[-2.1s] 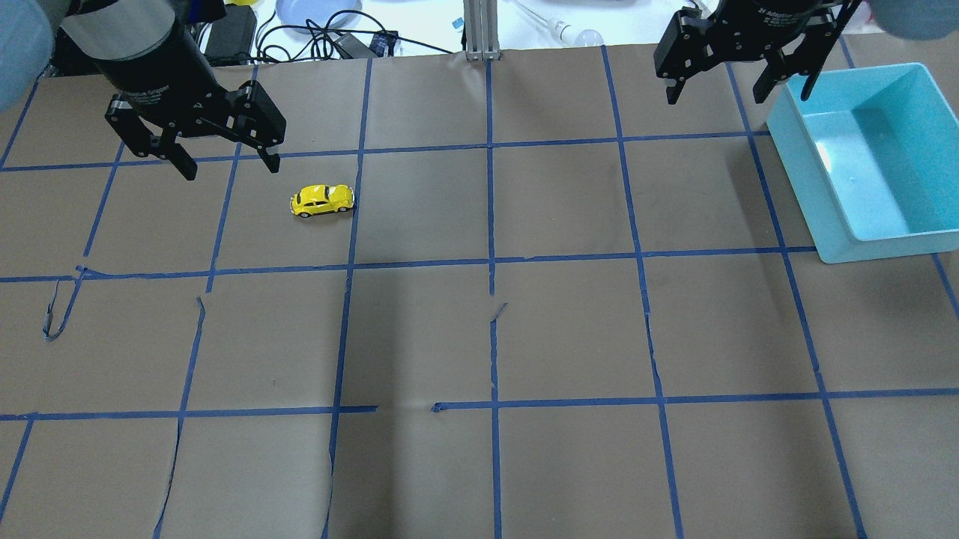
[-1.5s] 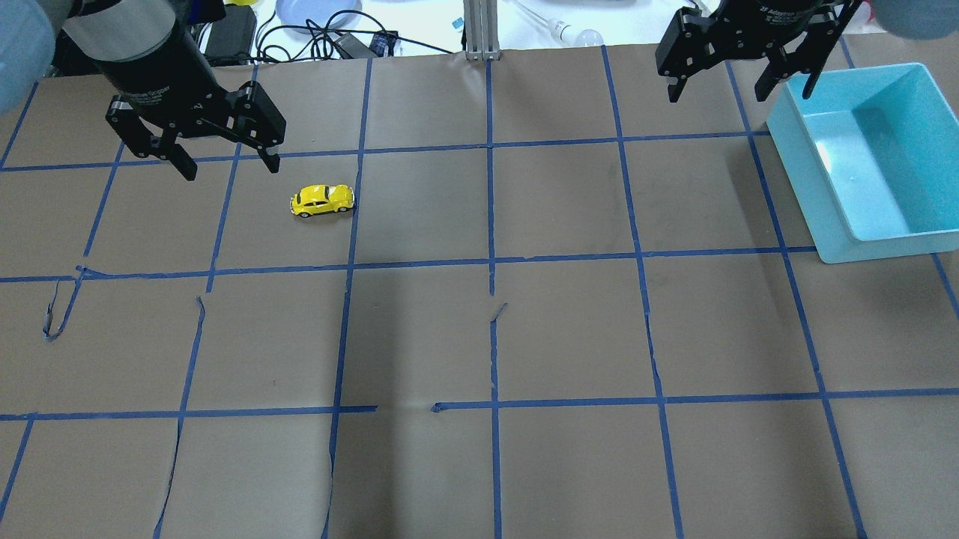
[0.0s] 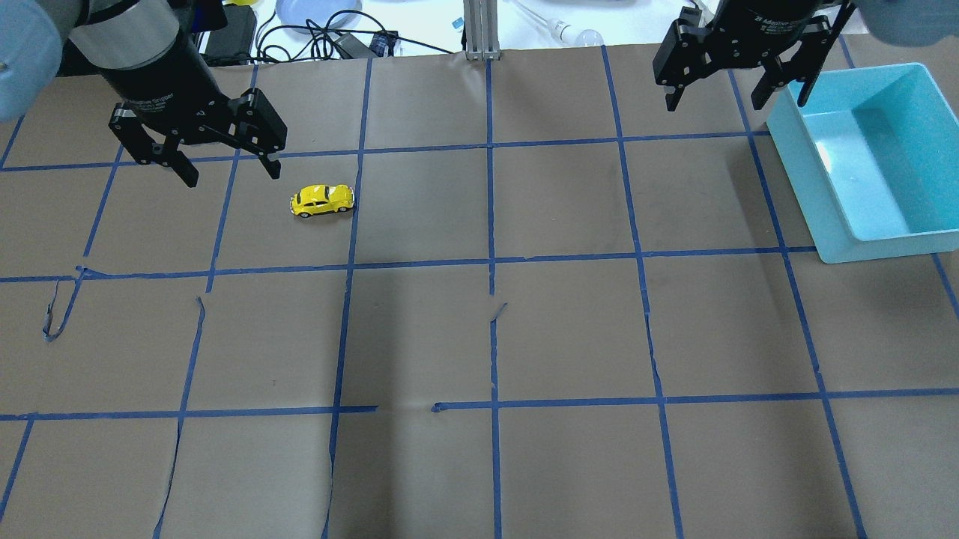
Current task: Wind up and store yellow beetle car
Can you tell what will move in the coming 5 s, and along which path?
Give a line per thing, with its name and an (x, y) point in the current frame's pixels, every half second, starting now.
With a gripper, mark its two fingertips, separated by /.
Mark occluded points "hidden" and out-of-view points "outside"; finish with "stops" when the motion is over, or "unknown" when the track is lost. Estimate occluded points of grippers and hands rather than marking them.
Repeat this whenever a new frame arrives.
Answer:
robot's left gripper: (199, 182)/(274, 173) (200, 182)/(274, 173) (198, 182)/(273, 173) (196, 178)/(269, 169) (217, 174)/(283, 153) (241, 194)/(288, 151) (275, 204)/(297, 158) (296, 198)/(307, 152) (307, 209)/(314, 166) (313, 221)/(318, 180) (316, 213)/(318, 188)
robot's right gripper: (673, 105)/(752, 103) (673, 107)/(752, 106) (672, 109)/(752, 106) (667, 116)/(746, 113) (657, 106)/(737, 104) (695, 102)/(784, 96) (677, 95)/(762, 92) (688, 87)/(773, 82) (699, 94)/(785, 92) (702, 98)/(786, 98) (730, 93)/(813, 97)

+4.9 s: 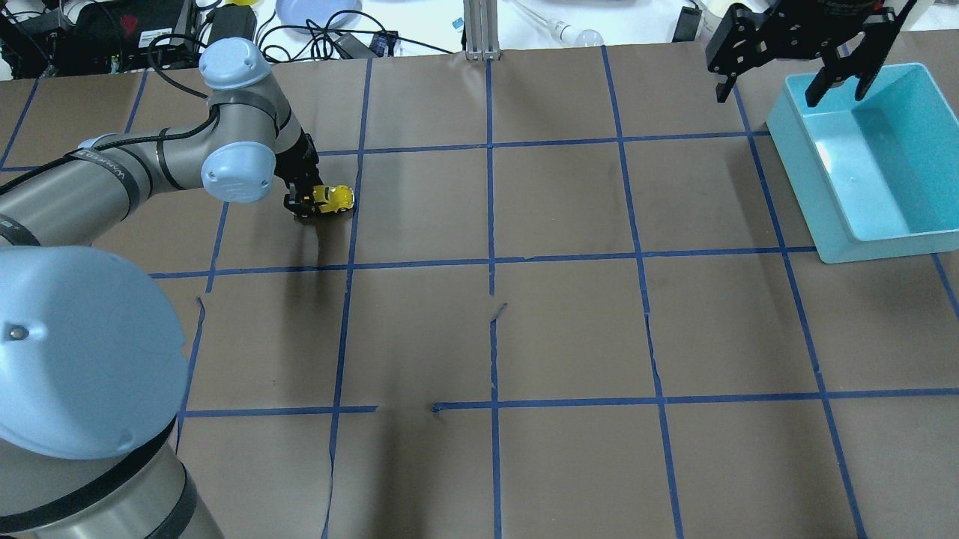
yellow beetle toy car: (322, 201) (324, 196) (336, 180) (355, 193) (348, 198) (327, 201) (298, 202) (272, 204) (247, 206) (260, 210) (403, 219)
robot's left gripper: (315, 217)/(318, 185) (316, 198)/(318, 178) (344, 191)/(346, 171) (351, 203)/(354, 183) (342, 208)/(347, 188) (322, 209)/(327, 190) (293, 210)/(298, 191) (266, 213)/(271, 194) (228, 218)/(235, 199) (208, 220)/(219, 191) (204, 201)/(218, 162)
robot's right gripper: (723, 96)/(806, 100) (713, 91)/(797, 95) (668, 105)/(750, 104) (665, 116)/(746, 115) stops

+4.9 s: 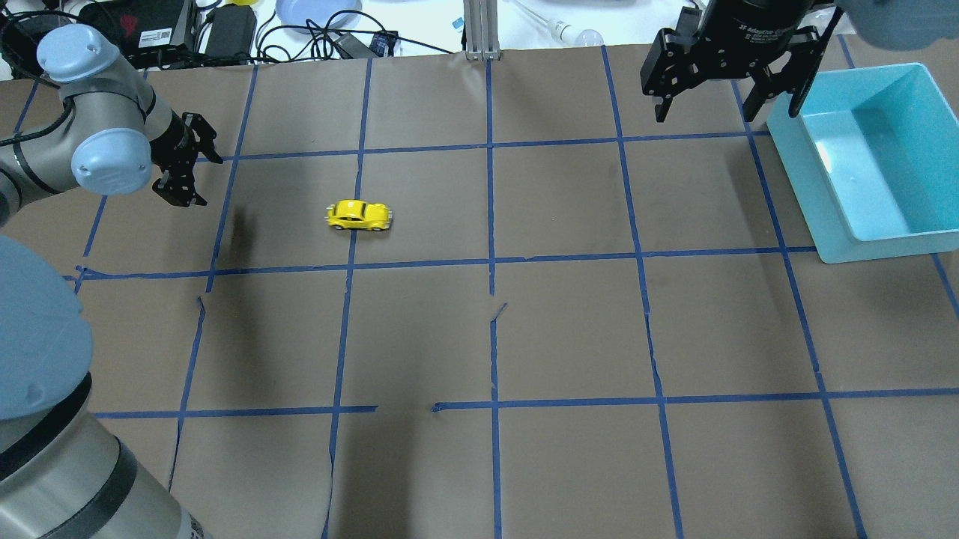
yellow beetle toy car: (358, 216) (603, 236) (770, 250) stops
robot's left gripper: (204, 206)/(218, 168) (194, 173)/(220, 132) (151, 149)/(203, 111) (110, 138)/(184, 113) (154, 161)/(230, 146) (178, 171)/(252, 165) (197, 174)/(271, 171) (198, 173)/(271, 170) (198, 175)/(271, 173) (197, 183)/(271, 181) (195, 184)/(269, 181)
robot's right gripper: (663, 116)/(743, 115) (663, 116)/(744, 116) (663, 117)/(743, 116) (686, 119)/(764, 112) (772, 142)/(837, 120) (827, 178)/(855, 137) (817, 219)/(820, 170) (802, 246)/(791, 196) (792, 255)/(779, 206) (784, 261)/(772, 215) (782, 259)/(773, 226)

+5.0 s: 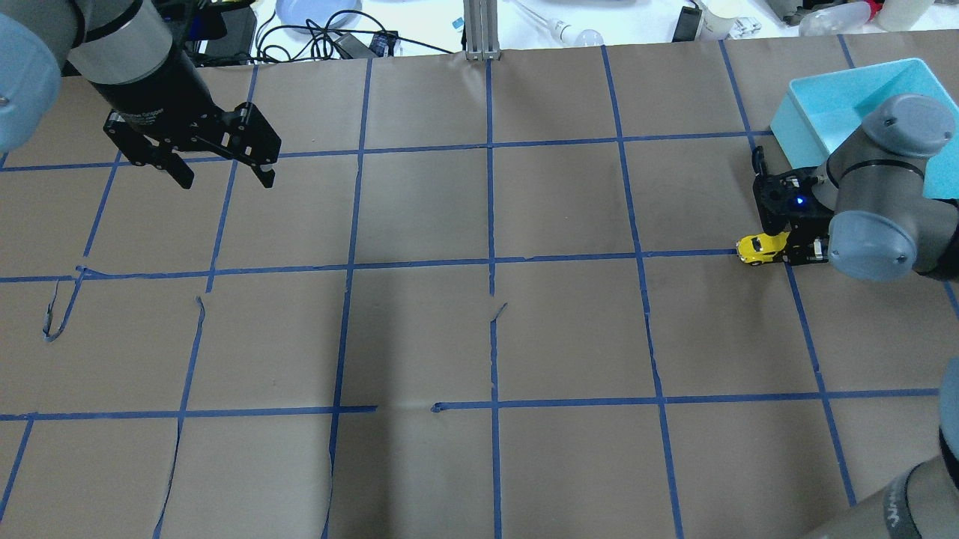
yellow beetle toy car: (769, 249) (819, 211) (870, 174) (920, 136) (902, 144) (878, 163) (863, 178) stops
robot's right gripper: (781, 258)/(773, 227) (789, 232)/(783, 209) (848, 151)/(841, 126) (939, 137)/(930, 113) (925, 148)/(913, 126) (888, 167)/(877, 146) (888, 177)/(876, 144) (901, 148)/(911, 100) (798, 106)/(837, 66) (725, 82)/(788, 64) (696, 86)/(773, 90)

